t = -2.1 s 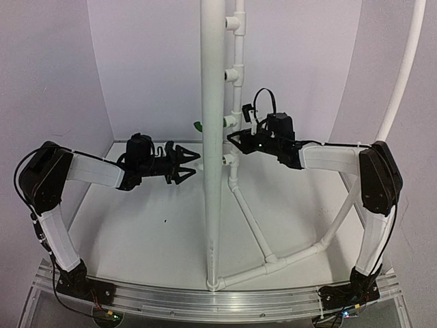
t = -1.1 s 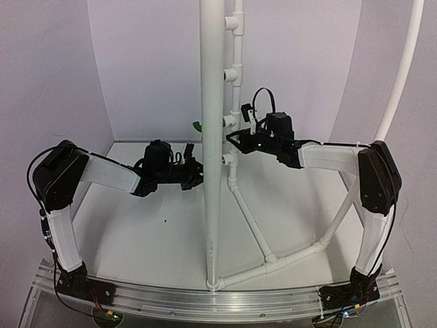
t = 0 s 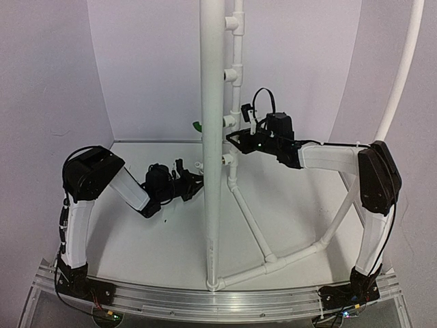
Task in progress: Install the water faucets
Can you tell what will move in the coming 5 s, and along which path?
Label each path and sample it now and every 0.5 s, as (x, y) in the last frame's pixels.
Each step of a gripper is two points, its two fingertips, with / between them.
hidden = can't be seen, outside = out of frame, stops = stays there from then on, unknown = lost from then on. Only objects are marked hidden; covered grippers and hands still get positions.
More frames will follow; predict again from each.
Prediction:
left gripper: (208, 178)/(207, 181) (204, 167)/(204, 172) (201, 162)/(201, 165) (200, 156)/(201, 161) (203, 151)/(204, 156) (208, 151)/(207, 155) (212, 172)/(210, 179) (211, 170)/(209, 177) (210, 173)/(208, 179) (209, 176)/(208, 182) (206, 172)/(205, 177)

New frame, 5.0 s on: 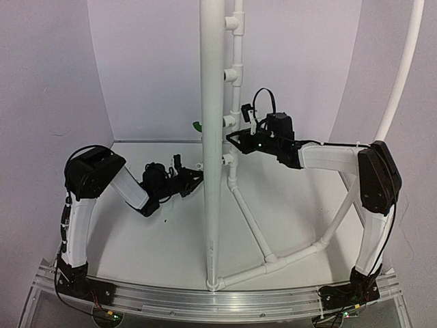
left gripper: (206, 172)/(206, 178) (201, 163)/(201, 168) (199, 156)/(201, 161) (201, 149)/(201, 155) (208, 146)/(207, 151) (210, 165)/(209, 172) (210, 168)/(209, 175) (211, 170)/(210, 177) (210, 180)/(208, 186) (210, 178)/(208, 184) (205, 170)/(204, 174)

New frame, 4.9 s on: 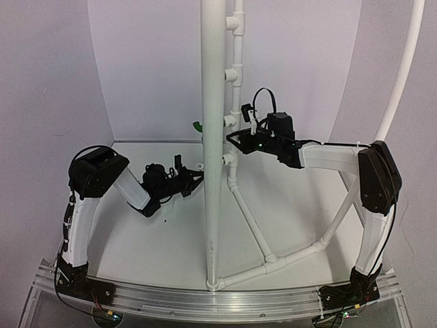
left gripper: (206, 172)/(206, 177) (201, 159)/(200, 165) (203, 151)/(203, 157) (211, 157)/(210, 163) (213, 172)/(211, 179) (208, 174)/(207, 180) (201, 164)/(200, 168) (201, 158)/(203, 162) (205, 152)/(204, 158) (204, 154)/(204, 158) (203, 152)/(200, 159)

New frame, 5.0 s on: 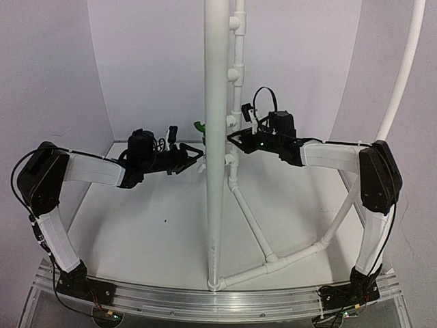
left gripper: (203, 152)/(200, 159) (201, 154)/(194, 173) (191, 148)/(182, 164) (195, 164)/(174, 154) (205, 175)/(186, 152) (213, 171)/(200, 153) (214, 167)/(206, 154) (215, 168)/(209, 156) (213, 172)/(201, 154) (195, 169)/(179, 169) (182, 163)/(170, 185)

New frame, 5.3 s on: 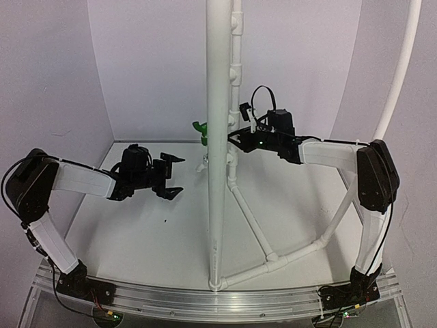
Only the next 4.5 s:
left gripper: (186, 160)/(184, 189) (197, 155)/(200, 182) (209, 149)/(213, 172) (208, 151)/(212, 168) (207, 150)/(212, 168) (207, 151)/(211, 168) (206, 151)/(210, 167) (196, 149)/(202, 172) (179, 140)/(180, 167) (173, 133)/(162, 159)
right gripper: (225, 137)/(229, 135) (225, 137)/(229, 135) (225, 137)/(229, 135) (225, 137)/(229, 135) (224, 137)/(228, 135) (224, 137)/(228, 135) (224, 137)/(228, 135) (223, 139)/(227, 136) (221, 144)/(227, 139) (222, 148)/(229, 143)

